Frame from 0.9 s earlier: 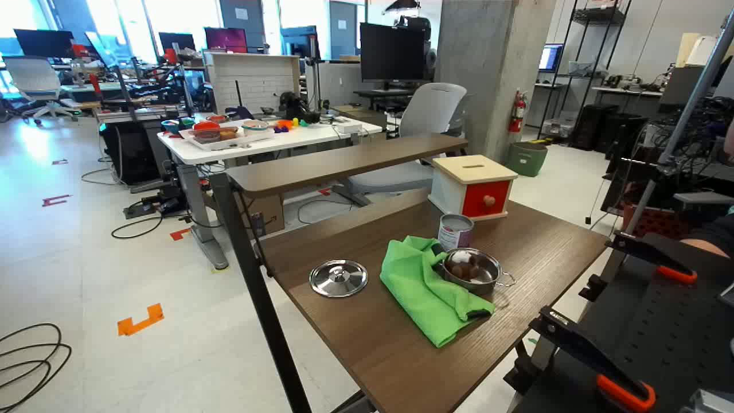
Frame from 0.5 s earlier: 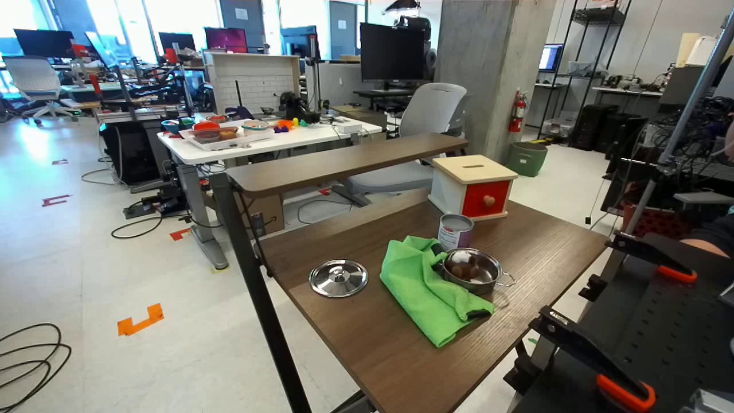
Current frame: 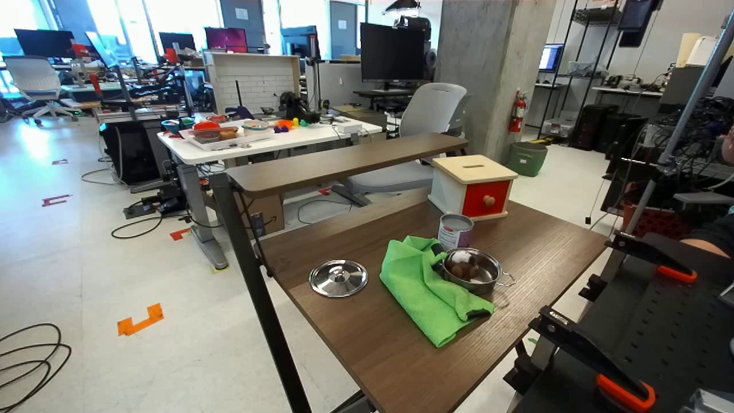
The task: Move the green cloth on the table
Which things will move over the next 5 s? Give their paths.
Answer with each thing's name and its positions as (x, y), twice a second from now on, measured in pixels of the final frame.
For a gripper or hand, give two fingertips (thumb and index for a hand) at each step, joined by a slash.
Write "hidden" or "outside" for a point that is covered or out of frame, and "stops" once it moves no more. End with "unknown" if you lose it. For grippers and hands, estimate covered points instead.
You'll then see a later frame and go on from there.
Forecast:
green cloth: (429, 289) (429, 289) (429, 289) (429, 289) (429, 289) (429, 289) (429, 289) (424, 288) (414, 291) (406, 306) (400, 318)
gripper: (629, 48)/(629, 35) (568, 120)/(562, 120) (533, 197)/(522, 216) (519, 261)/(510, 294) (489, 296)/(477, 336) (483, 294)/(470, 332) (466, 284)/(450, 321) (464, 307)/(451, 352) (438, 321)/(426, 355) (427, 344)/(425, 351) (406, 363)/(406, 363)

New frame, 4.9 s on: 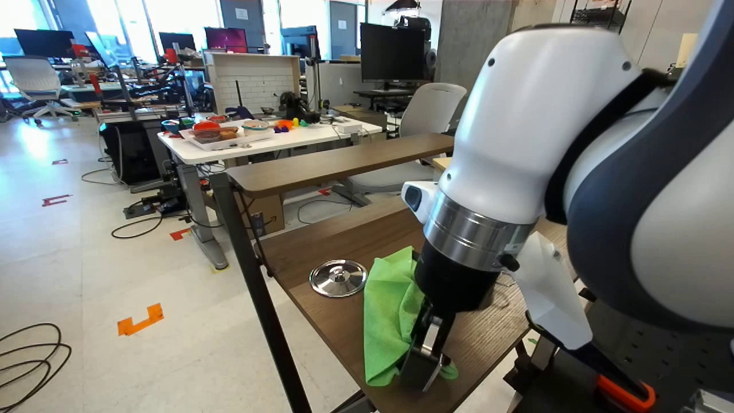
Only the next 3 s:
green cloth: (400, 319) (399, 314) (397, 310) (396, 305) (398, 309) (385, 316) (379, 323)
human hand: outside outside outside (674, 151)/(653, 159) (669, 164)/(646, 172) (657, 162)/(636, 170) (684, 131)/(664, 137)
gripper: (413, 363)/(413, 363) (387, 335)/(387, 335) (389, 277)/(389, 277) (413, 255)/(413, 255) (425, 270)/(425, 270) (403, 279)/(400, 282) (410, 269)/(394, 287)

